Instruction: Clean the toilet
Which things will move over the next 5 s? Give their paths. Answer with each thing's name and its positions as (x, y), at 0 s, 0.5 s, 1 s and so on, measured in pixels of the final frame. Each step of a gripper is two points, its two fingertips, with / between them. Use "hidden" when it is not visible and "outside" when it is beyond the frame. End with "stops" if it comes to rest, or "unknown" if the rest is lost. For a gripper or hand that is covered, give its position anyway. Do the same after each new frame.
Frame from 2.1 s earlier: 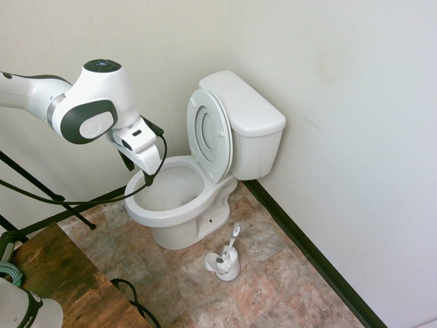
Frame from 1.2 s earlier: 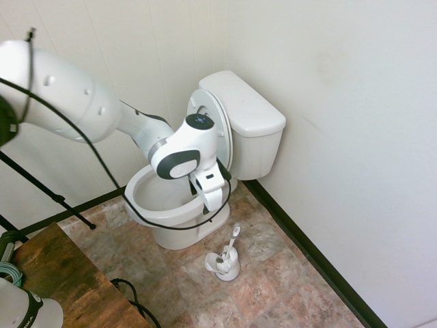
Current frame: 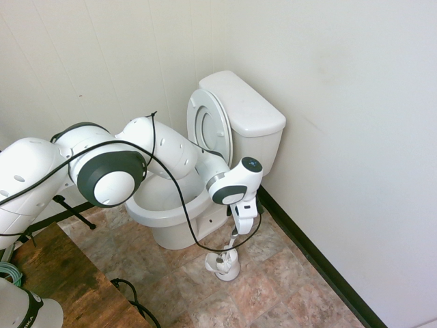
white toilet brush: (227, 251) (227, 251) (227, 251) (227, 251) (227, 251) (227, 252) (227, 253) (222, 257) (216, 255) (211, 248) (206, 228)
robot gripper: (236, 234)/(229, 215) (237, 237)/(231, 219) (238, 237)/(232, 220) (240, 237)/(233, 221) (239, 234)/(234, 225) (238, 236)/(235, 230) (236, 239)/(235, 235) (224, 248)/(223, 244) (218, 244)/(216, 239) (211, 232)/(209, 227) (203, 205)/(201, 201)

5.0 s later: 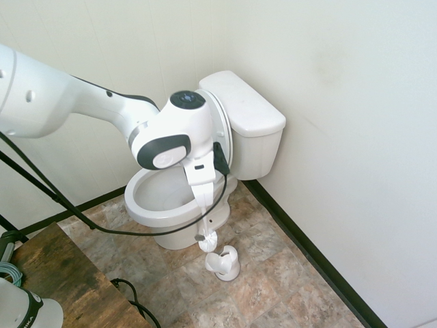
white toilet brush: (206, 228) (184, 189) (166, 163) (170, 163) (178, 166) (178, 168) (177, 169) (172, 177) (170, 185) (177, 193) (186, 194)
robot gripper: (203, 205)/(201, 201) (175, 164)/(174, 160) (155, 136)/(154, 133) (161, 138)/(160, 134) (170, 142)/(169, 139) (170, 143)/(169, 140) (168, 143)/(167, 141) (161, 155)/(161, 152) (159, 169)/(159, 165) (171, 181)/(170, 177) (182, 185)/(181, 182)

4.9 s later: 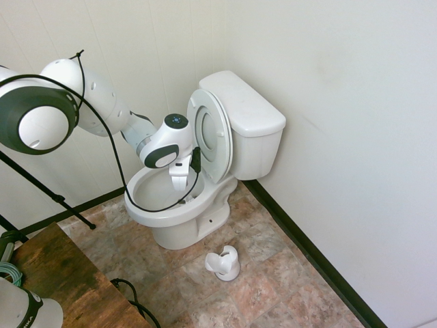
white toilet brush: (186, 195) (185, 186) (185, 178) (180, 169) (175, 162) (183, 173) (201, 199) (206, 210) (213, 227) (217, 237) (220, 242)
robot gripper: (182, 187)/(181, 184) (181, 173)/(181, 170) (181, 158)/(180, 155) (174, 145)/(173, 142) (165, 135)/(164, 132) (169, 143)/(170, 140) (188, 170)/(190, 167) (198, 184)/(199, 181) (209, 204)/(210, 200) (217, 215)/(217, 211) (221, 221)/(221, 217)

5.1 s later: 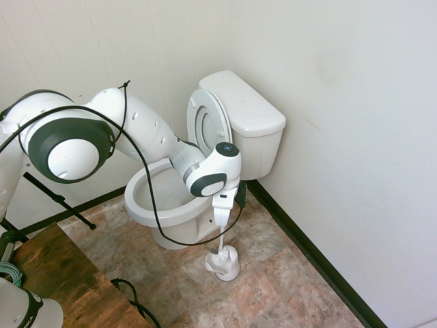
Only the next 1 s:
white toilet brush: (221, 243) (224, 246) (228, 249)
robot gripper: (222, 221)/(221, 218) (230, 224)/(229, 220) (238, 229)/(236, 225)

